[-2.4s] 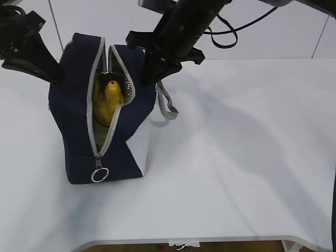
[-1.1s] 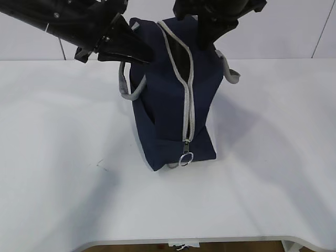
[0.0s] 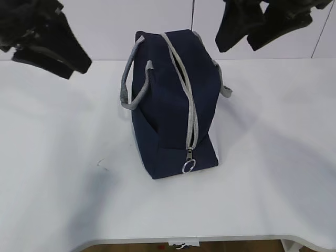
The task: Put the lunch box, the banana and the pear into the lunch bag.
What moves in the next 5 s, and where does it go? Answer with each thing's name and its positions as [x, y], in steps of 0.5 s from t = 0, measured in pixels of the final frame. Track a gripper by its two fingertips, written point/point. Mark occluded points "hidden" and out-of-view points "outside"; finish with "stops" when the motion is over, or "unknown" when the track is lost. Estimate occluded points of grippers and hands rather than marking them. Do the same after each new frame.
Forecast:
robot's left gripper: [75, 74]/[89, 69] [46, 66]/[62, 63] [49, 65]/[65, 61] [50, 65]/[66, 60] [50, 65]/[66, 60] [50, 64]/[67, 60] [53, 64]/[69, 59] stops
robot's right gripper: [220, 47]/[248, 46] [238, 68]/[264, 61] [221, 67]/[245, 59] [210, 115]/[233, 100] [197, 170]/[216, 152] [189, 182]/[207, 167] [179, 179]/[197, 165] [172, 177]/[190, 162] [174, 175]/[191, 161] [177, 172]/[190, 162] [181, 168]/[192, 160]

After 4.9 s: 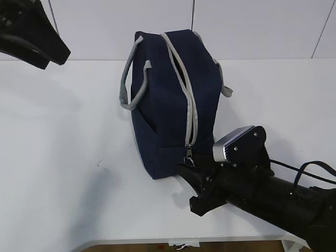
navy lunch bag: [174, 103] [174, 103] [174, 103] [174, 103] [174, 102] [173, 101] [173, 100] [172, 99] [171, 96] [170, 94] [169, 92]
robot's left gripper: [53, 63]/[69, 59] [53, 63]/[69, 58] [53, 63]/[70, 58] [54, 63]/[69, 58] [54, 63]/[69, 58] [55, 63]/[69, 58] [56, 62]/[70, 57] [63, 63]/[77, 57] [75, 72]/[89, 70] [69, 74]/[84, 73] [69, 74]/[84, 73]
robot's right gripper: [180, 168]/[193, 160] [183, 171]/[193, 164] [184, 172]/[193, 166] [189, 169]/[189, 168] [190, 161]/[190, 161] [198, 146]/[198, 146] [196, 140]/[196, 140] [200, 134]/[200, 134] [195, 122]/[195, 122] [188, 100]/[188, 100] [184, 71]/[184, 71]

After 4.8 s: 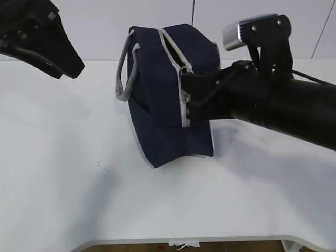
navy lunch bag: [170, 93] [168, 91] [168, 92] [167, 91] [165, 88] [163, 85] [161, 83] [160, 83] [159, 85] [155, 92] [150, 98]
robot's left gripper: [69, 74]/[84, 73] [69, 74]/[84, 73] [69, 74]/[84, 73] [70, 74]/[85, 73] [70, 75]/[85, 74] [101, 73]/[118, 73] [127, 63]/[149, 61] [143, 71]/[161, 69] [141, 76]/[141, 76] [123, 93]/[123, 93] [114, 104]/[114, 104]
robot's right gripper: [184, 81]/[184, 81] [183, 60]/[183, 60] [183, 51]/[183, 51] [185, 50]/[185, 50] [182, 35]/[182, 35] [172, 18]/[172, 18] [172, 14]/[172, 14] [172, 13]/[172, 13] [172, 15]/[172, 15] [172, 17]/[172, 17] [172, 22]/[172, 22]

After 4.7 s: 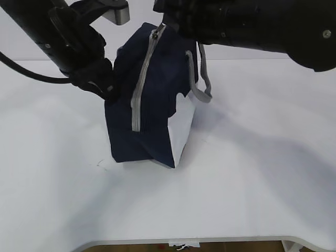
navy lunch bag: [153, 95] [147, 100] [139, 104] [134, 107] [130, 109] [129, 109] [129, 110] [129, 116] [130, 119] stops
robot's left gripper: [118, 100]/[118, 100] [109, 102]/[109, 102] [99, 103]/[99, 103] [93, 101]/[93, 101] [87, 96]/[87, 96] [87, 96]/[87, 96] [86, 96]/[87, 96] [77, 63]/[97, 74] [108, 37]/[129, 45] [130, 49]/[150, 55] [138, 61]/[139, 61]
robot's right gripper: [172, 17]/[172, 17] [170, 16]/[170, 16] [174, 16]/[174, 16] [181, 23]/[181, 23] [184, 35]/[184, 35] [184, 38]/[184, 38] [184, 41]/[184, 41] [184, 43]/[184, 43] [184, 46]/[184, 46] stops

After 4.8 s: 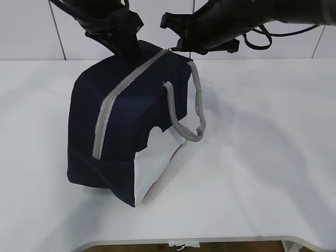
navy lunch bag: [129, 122] [126, 117] [123, 113] [121, 110] [120, 108] [118, 107] [118, 107] [118, 109] [118, 111] [119, 118] [116, 120]
robot's left gripper: [135, 57]/[144, 59] [137, 64]/[137, 64] [130, 48]/[130, 48] [126, 33]/[126, 33] [126, 34]/[126, 34] [127, 36]/[127, 36] [128, 39]/[128, 39] [128, 39]/[128, 39] [130, 43]/[130, 43] [134, 60]/[134, 60] [131, 58]/[137, 62]
robot's right gripper: [183, 48]/[183, 48] [183, 48]/[183, 48] [187, 52]/[187, 52] [193, 60]/[193, 60] [193, 70]/[193, 70] [193, 69]/[193, 70] [190, 68]/[198, 71] [188, 65]/[208, 70] [194, 56]/[216, 60] [205, 66]/[227, 65] [214, 75]/[236, 72]

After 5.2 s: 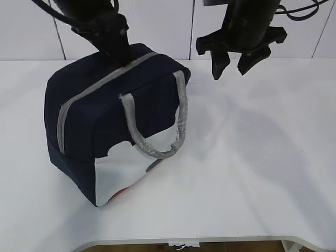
robot's left gripper: [121, 57]/[134, 63] [92, 16]/[110, 23] outside outside outside stops
robot's right gripper: [218, 75]/[240, 72] [226, 57]/[250, 52] [238, 25]/[265, 21] outside [319, 53]/outside outside outside stops

